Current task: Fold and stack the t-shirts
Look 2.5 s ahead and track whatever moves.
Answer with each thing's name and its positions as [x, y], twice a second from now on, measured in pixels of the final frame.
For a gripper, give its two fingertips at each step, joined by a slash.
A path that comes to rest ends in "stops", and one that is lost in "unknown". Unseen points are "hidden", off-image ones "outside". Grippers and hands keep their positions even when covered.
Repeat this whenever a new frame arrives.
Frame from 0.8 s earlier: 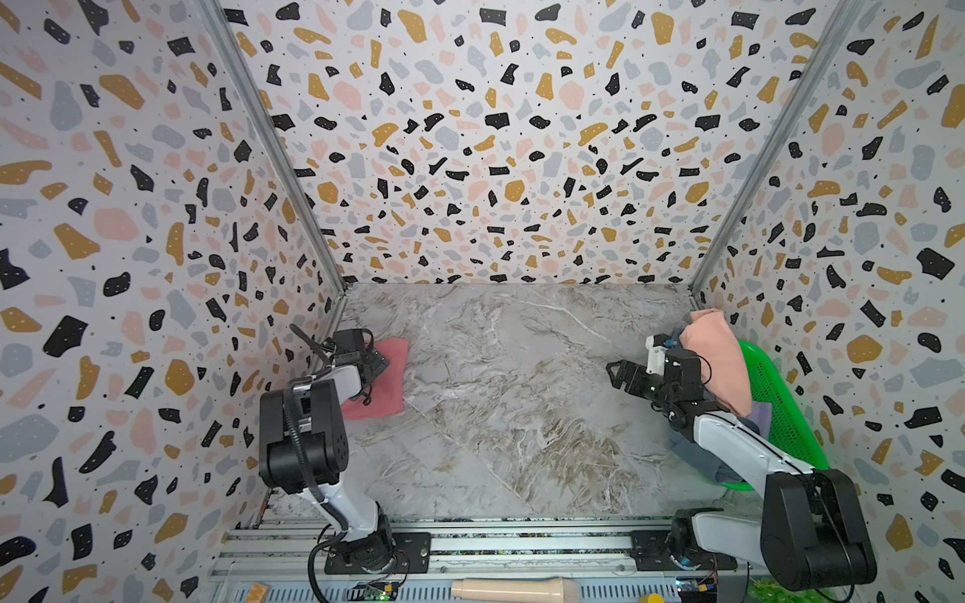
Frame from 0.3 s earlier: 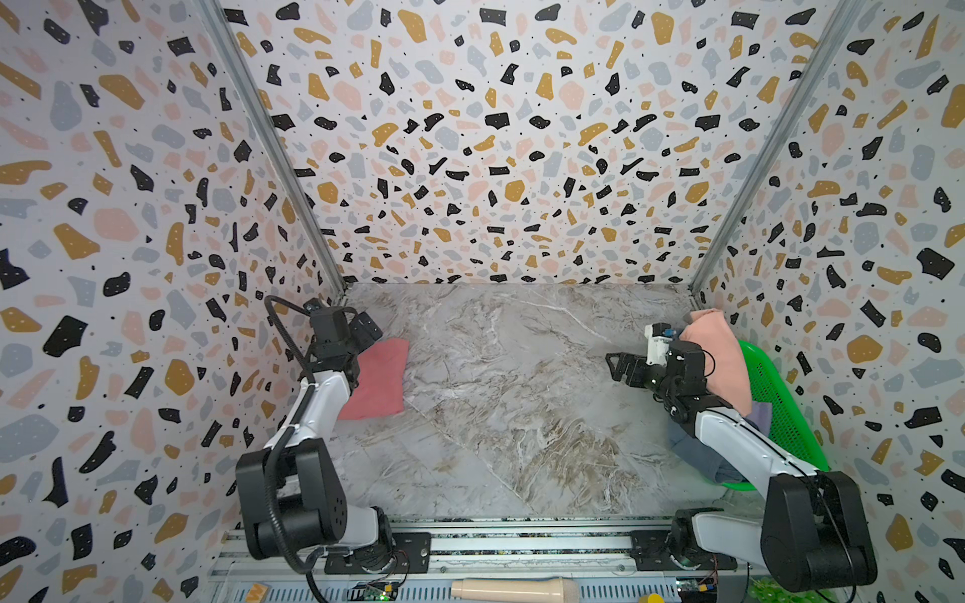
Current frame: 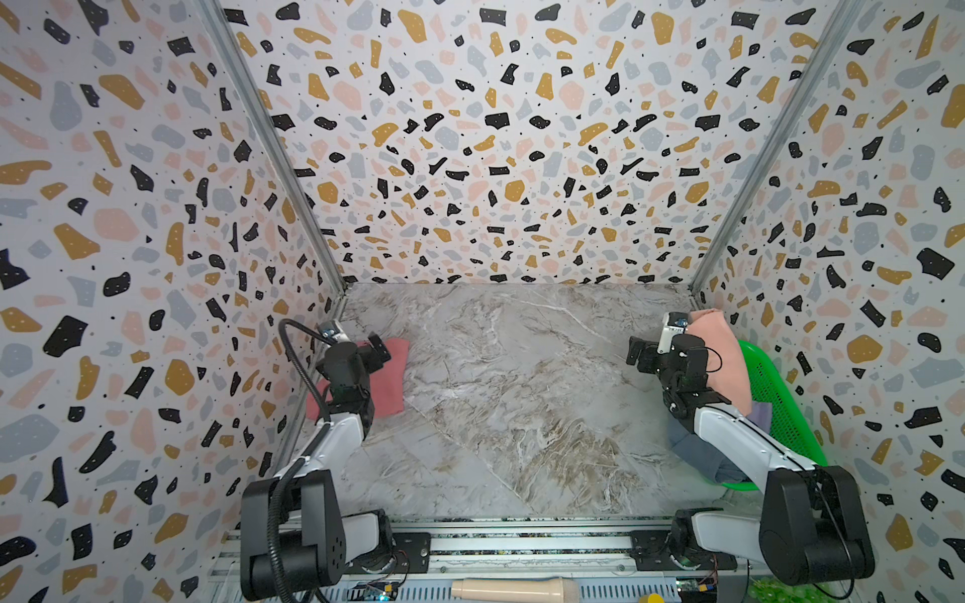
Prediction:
robot's left gripper: [339, 353]/[375, 336] [354, 390]/[393, 378] stops
robot's right gripper: [633, 338]/[669, 344] [650, 365]/[690, 373] [639, 359]/[677, 362] stops

